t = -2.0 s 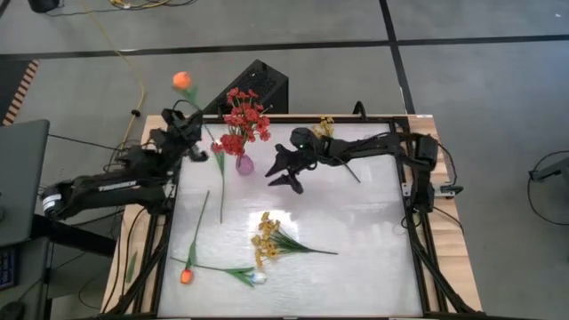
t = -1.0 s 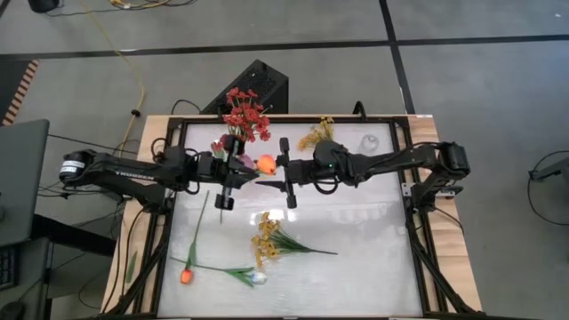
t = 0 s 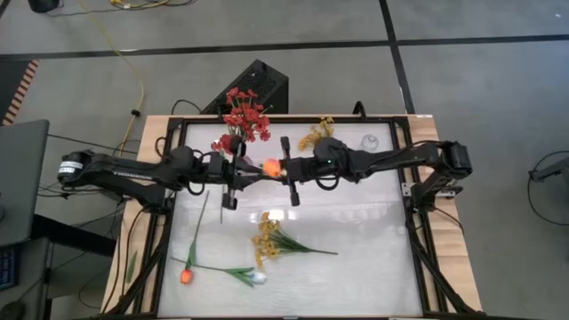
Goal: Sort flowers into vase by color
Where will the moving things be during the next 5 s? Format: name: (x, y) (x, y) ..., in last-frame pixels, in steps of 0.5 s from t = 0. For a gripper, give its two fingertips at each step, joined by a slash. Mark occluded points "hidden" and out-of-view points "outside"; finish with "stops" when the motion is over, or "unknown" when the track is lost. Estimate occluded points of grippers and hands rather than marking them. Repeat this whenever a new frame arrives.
orange tulip: (264, 171) (267, 163) (270, 154) (271, 150) (271, 148) (270, 146) (270, 145) (255, 143) (250, 141) (256, 138) (260, 134)
robot's left gripper: (265, 171)/(264, 175) (233, 155)/(235, 165) (189, 124)/(194, 125) (198, 125)/(204, 125) (231, 135)/(236, 140) (242, 138)/(246, 142) stops
robot's right gripper: (258, 176)/(258, 176) (269, 170)/(269, 170) (254, 154)/(254, 154) (255, 148)/(255, 148) (255, 144)/(255, 144) (255, 145)/(255, 144) (253, 148)/(253, 148) (242, 143)/(242, 143) (242, 148)/(243, 147) (246, 154)/(247, 147) (264, 155)/(265, 141)

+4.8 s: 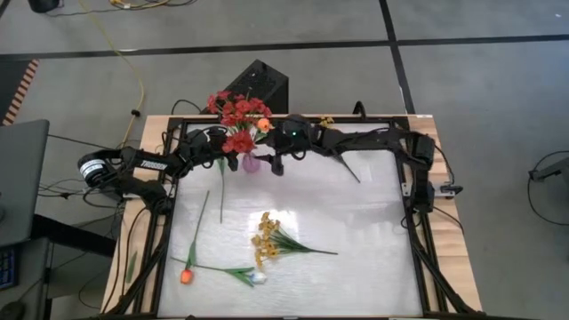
orange tulip: (260, 134) (260, 133) (260, 136) (256, 141) (252, 144) (249, 145) stops
robot's left gripper: (243, 139)/(247, 144) (243, 141)/(247, 146) (243, 143)/(246, 148) (243, 142)/(246, 147) (243, 143)/(246, 148) (234, 148)/(237, 154) (216, 184)/(220, 187) (202, 223)/(204, 229) (201, 231)/(201, 238) (196, 232)/(201, 237) (195, 230)/(201, 234)
robot's right gripper: (255, 157)/(256, 143) (259, 144)/(261, 129) (257, 137)/(258, 132) (252, 140)/(252, 139) (257, 147)/(258, 137) (296, 164)/(295, 148) (314, 196)/(310, 180) (315, 208)/(309, 191) stops

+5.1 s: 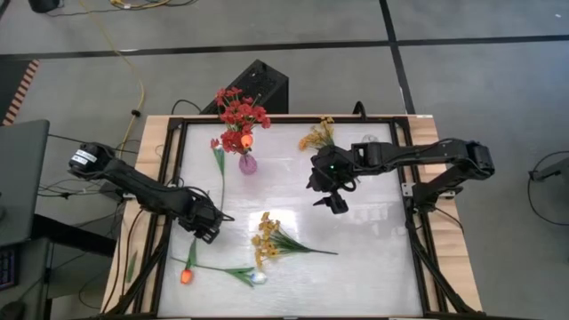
orange tulip: (195, 244) (203, 242) (236, 237) (257, 231) (261, 227) (263, 224) (267, 227) (277, 227) (255, 176) (250, 163) (249, 169)
pale blue-white tulip: (221, 174) (230, 171) (238, 169) stops
robot's left gripper: (194, 232)/(199, 235) (207, 233)/(207, 233) (251, 232)/(251, 232) (267, 221)/(267, 221) (268, 220)/(268, 220) (267, 215)/(267, 215) (272, 224)/(271, 230) (266, 188)/(265, 195) (272, 184)/(272, 192) (271, 185)/(272, 192) (263, 174)/(264, 182)
robot's right gripper: (314, 205)/(308, 188) (315, 205)/(308, 189) (320, 212)/(313, 196) (307, 225)/(294, 212) (286, 210)/(277, 199) (281, 205)/(279, 203) (291, 209)/(291, 208) (300, 208)/(300, 208) (273, 181)/(273, 181) (272, 173)/(271, 172) (272, 177)/(272, 176)

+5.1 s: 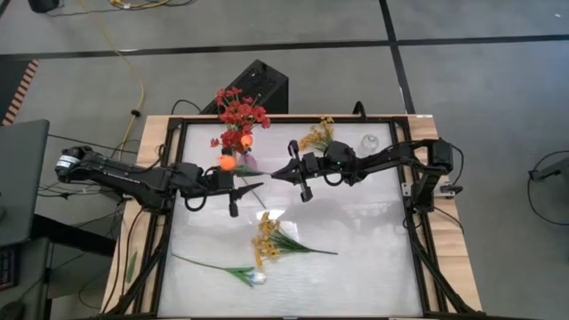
orange tulip: (246, 147) (246, 147) (246, 147) (246, 147) (246, 147) (246, 147) (246, 147) (251, 144) (257, 141) (261, 139) (264, 138)
orange tulip: (249, 170) (246, 172) (247, 173) (235, 172) (209, 156) (196, 132) (206, 124) (212, 123) (215, 123) (218, 122) (221, 120)
pink vase: (247, 164) (247, 164) (247, 164) (247, 164) (247, 164) (247, 164) (247, 164) (251, 162) (256, 159) (259, 158) (261, 156)
red flower bunch: (241, 122) (241, 122) (241, 122) (241, 122) (241, 122) (241, 122) (241, 122) (245, 120) (250, 117) (254, 115) (258, 113)
robot's left gripper: (262, 174)/(263, 182) (261, 167)/(263, 175) (263, 174)/(263, 174) (253, 173)/(253, 173) (220, 167)/(220, 167) (204, 136)/(204, 136) (216, 131)/(216, 131) (224, 130)/(224, 130) (223, 131)/(223, 131) (223, 130)/(223, 130) (229, 127)/(229, 127)
robot's right gripper: (272, 176)/(271, 175) (271, 177)/(271, 176) (271, 177)/(271, 176) (277, 185)/(272, 173) (280, 187)/(273, 174) (280, 187)/(273, 174) (280, 192)/(273, 179) (280, 193)/(273, 180) (280, 190)/(273, 177) (280, 193)/(273, 180) (270, 159)/(271, 147)

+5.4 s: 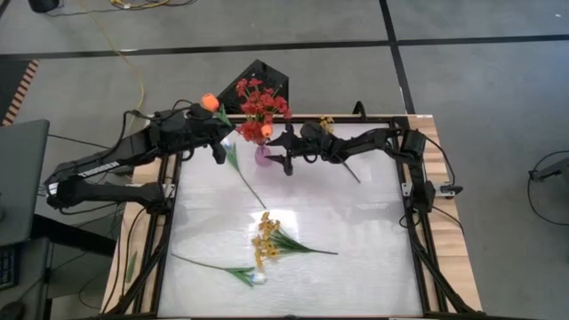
orange tulip: (266, 137) (266, 137) (266, 136) (265, 137) (260, 141) (259, 145) (263, 148) (264, 151) (263, 155) stops
pink vase: (263, 156) (263, 155) (262, 155) (262, 155) (261, 157) (260, 159) (262, 162) (265, 165) stops
red flower bunch: (260, 112) (260, 112) (260, 112) (262, 112) (264, 116) (264, 119) (267, 121) (269, 126) (269, 131) stops
robot's right gripper: (265, 157)/(266, 145) (261, 152)/(263, 139) (260, 150)/(262, 137) (261, 151)/(262, 138) (260, 156)/(260, 143) (259, 155)/(260, 142) (259, 162)/(259, 148) (259, 162)/(259, 149) (258, 163)/(258, 149) (257, 168)/(256, 155) (259, 164)/(259, 154)

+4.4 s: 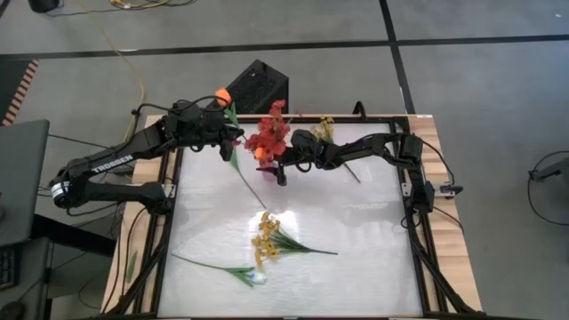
orange tulip: (234, 117) (230, 117) (230, 116) (236, 115) (243, 116) (250, 118) (240, 117) (233, 114) (212, 111) (180, 108) (200, 134)
pink vase: (269, 171) (266, 169) (266, 169) (266, 172) (269, 171) (272, 171) (264, 168) (260, 168) stops
red flower bunch: (269, 135) (267, 131) (267, 140) (268, 138) (269, 138) (271, 138) (264, 134) (257, 131) stops
robot's left gripper: (243, 132)/(243, 132) (240, 131)/(240, 131) (240, 130)/(240, 130) (246, 131)/(246, 131) (252, 136)/(252, 136) (252, 134)/(252, 134) (247, 129)/(247, 129) (243, 128)/(243, 128) (231, 120)/(231, 120) (205, 119)/(205, 119) (221, 146)/(221, 146)
robot's right gripper: (256, 168)/(256, 155) (259, 164)/(259, 154) (258, 164)/(258, 158) (258, 164)/(258, 159) (258, 164)/(258, 158) (260, 165)/(260, 150) (270, 167)/(270, 149) (274, 177)/(272, 160) (271, 178)/(269, 160) stops

